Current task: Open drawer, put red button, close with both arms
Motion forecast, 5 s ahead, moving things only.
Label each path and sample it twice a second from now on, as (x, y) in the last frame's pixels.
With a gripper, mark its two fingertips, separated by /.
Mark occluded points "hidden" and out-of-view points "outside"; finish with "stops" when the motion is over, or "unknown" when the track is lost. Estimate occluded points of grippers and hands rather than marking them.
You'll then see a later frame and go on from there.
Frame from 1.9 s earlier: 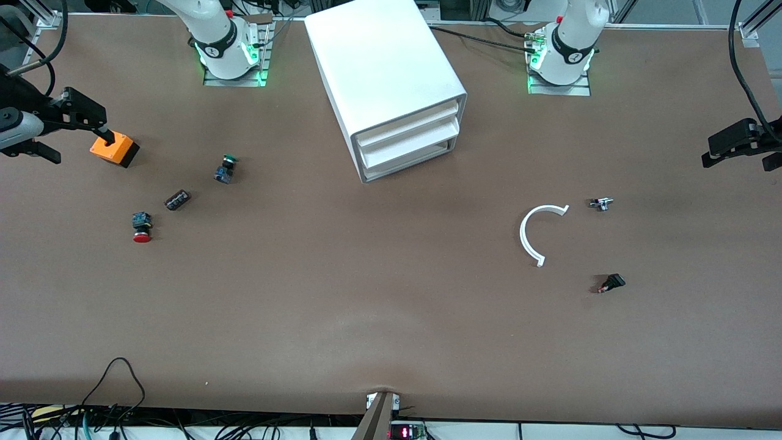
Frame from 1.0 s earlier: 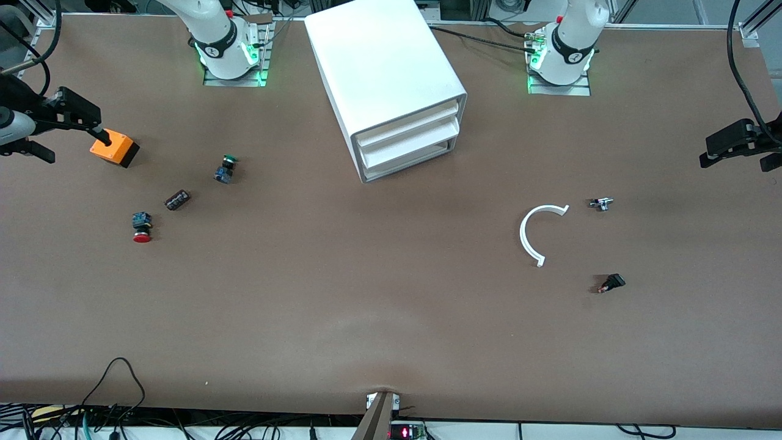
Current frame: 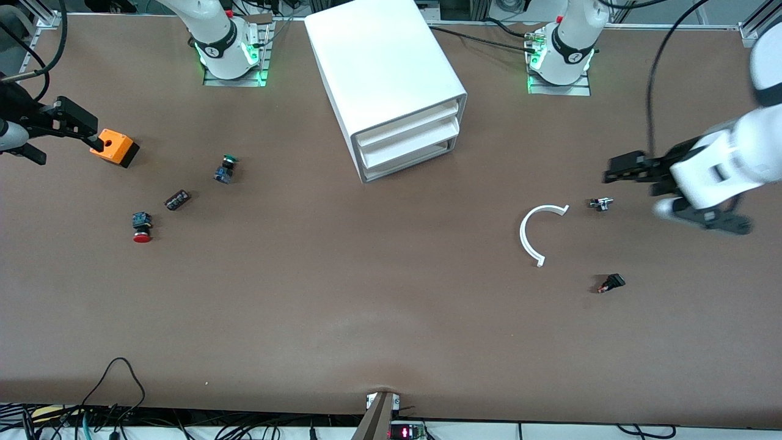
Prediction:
robot's left gripper: (608, 178)/(651, 190) (526, 185)/(556, 208) (462, 169)/(485, 194) (438, 158)/(459, 183) (418, 152)/(438, 175) (412, 144)/(429, 170) (410, 148)/(422, 172) (412, 150)/(424, 173) (424, 149)/(435, 172) (416, 141)/(427, 163) (414, 139)/(424, 161)
robot's right gripper: (47, 160)/(100, 149) (49, 162)/(102, 151) (43, 162)/(97, 152) (49, 166)/(101, 156) (66, 172)/(116, 161) (76, 173)/(124, 163) (69, 169)/(118, 158) (77, 177)/(124, 167) (92, 188)/(136, 178) (93, 201)/(134, 193) (101, 208)/(139, 200)

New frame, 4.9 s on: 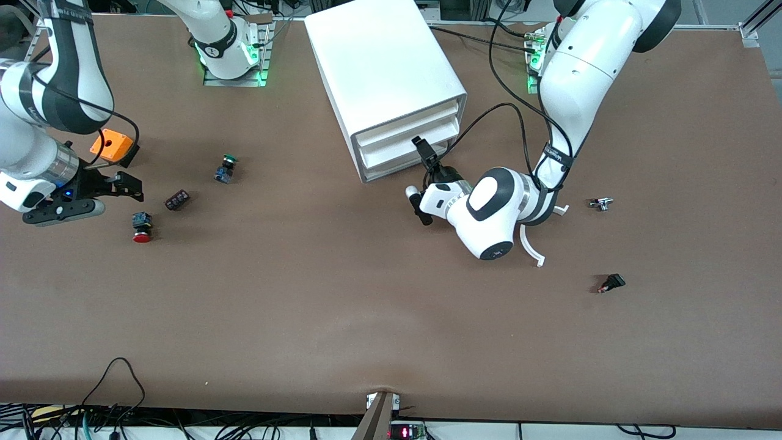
red push button: (142, 226) (142, 226) (142, 226) (142, 226) (142, 226) (142, 226) (139, 227) (149, 234) (155, 238) (170, 233) (218, 221)
white drawer: (397, 108) (397, 108) (397, 108) (397, 108) (397, 108) (397, 108) (400, 115) (403, 124) (407, 134) (411, 145) (414, 153)
robot's left gripper: (414, 139)/(425, 161) (413, 139)/(421, 156) (413, 139)/(419, 151) (415, 142)/(417, 148) (415, 142)/(416, 146) (415, 142)/(417, 146) (417, 146)/(419, 149) (418, 152)/(420, 156) (423, 164)/(425, 168) (428, 174)/(430, 177) (430, 181)/(432, 185)
robot's right gripper: (101, 206)/(139, 198) (98, 213)/(135, 205) (109, 223)/(142, 214) (114, 225)/(146, 216) (112, 227)/(143, 219) (122, 228)/(149, 221) (132, 227)/(146, 224) (144, 237)/(158, 233) (149, 237)/(164, 233) (160, 231)/(176, 227) (208, 218)/(225, 216)

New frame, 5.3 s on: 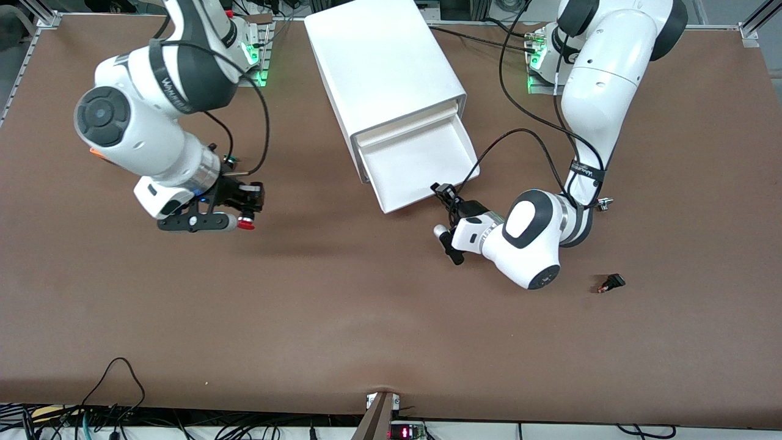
red push button: (248, 213) (289, 198) (318, 188) (338, 182) (366, 174) (393, 174) (407, 176) stops
robot's left gripper: (433, 186)/(435, 190) (433, 194)/(436, 197) (434, 199)/(437, 204) (432, 200)/(448, 215) (466, 213)/(483, 231) (521, 230)/(540, 248) (549, 235)/(576, 248) (572, 240)/(607, 242) (557, 241)/(595, 233) (508, 244)/(548, 238) (459, 247)/(496, 238)
robot's right gripper: (241, 207)/(258, 207) (286, 189)/(303, 191) (307, 182)/(324, 185) (328, 177)/(344, 181) (358, 168)/(374, 172) (389, 170)/(403, 175) (403, 171)/(417, 177) (400, 169)/(423, 179) (370, 181)/(402, 196) (280, 184)/(320, 194) (194, 179)/(237, 181)

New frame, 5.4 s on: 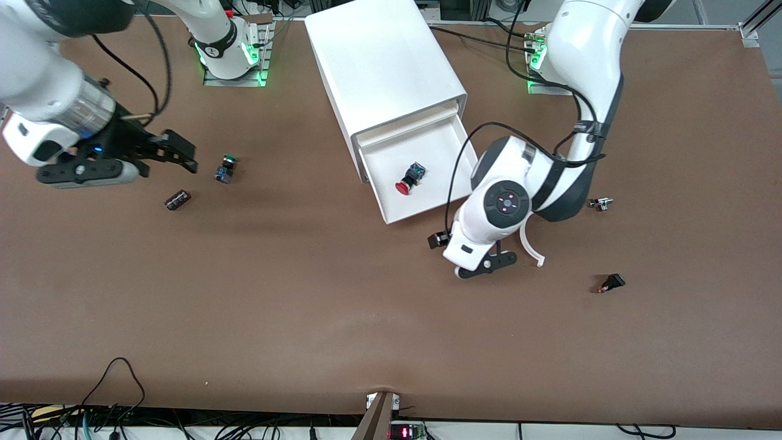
red push button: (411, 178) (409, 174) (406, 167) (398, 152) hidden hidden hidden hidden hidden hidden hidden
white drawer: (419, 169) (418, 165) (415, 157) (407, 138) (401, 119) (396, 104) stops
robot's left gripper: (437, 242)/(471, 231) (416, 223)/(448, 212) (410, 209)/(442, 198) (399, 189)/(430, 180) (392, 176)/(424, 168) (388, 163)/(420, 156) (385, 155)/(417, 149) (387, 157)/(419, 150) (418, 188)/(452, 177) (465, 209)/(504, 200) (541, 219)/(586, 215)
robot's right gripper: (147, 173)/(192, 169) (102, 162)/(149, 150) (105, 160)/(152, 147) (105, 160)/(152, 147) (104, 159)/(151, 147) (103, 160)/(150, 147) (102, 161)/(150, 147) (101, 161)/(149, 147) (100, 162)/(148, 149) (95, 161)/(143, 146) (90, 157)/(139, 142)

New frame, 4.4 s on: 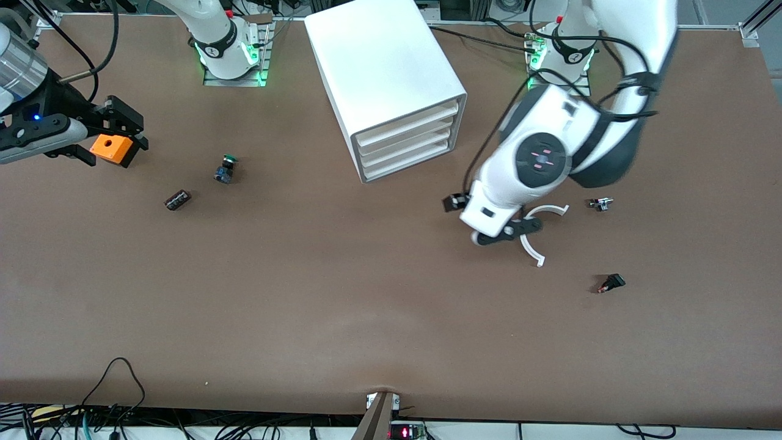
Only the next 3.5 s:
robot's left gripper: (454, 206)/(492, 196) (532, 221)/(575, 216) (572, 194)/(621, 199) (582, 198)/(634, 196) (620, 226)/(669, 221) (653, 216)/(704, 215) (696, 180)/(751, 182) (702, 151)/(758, 152)

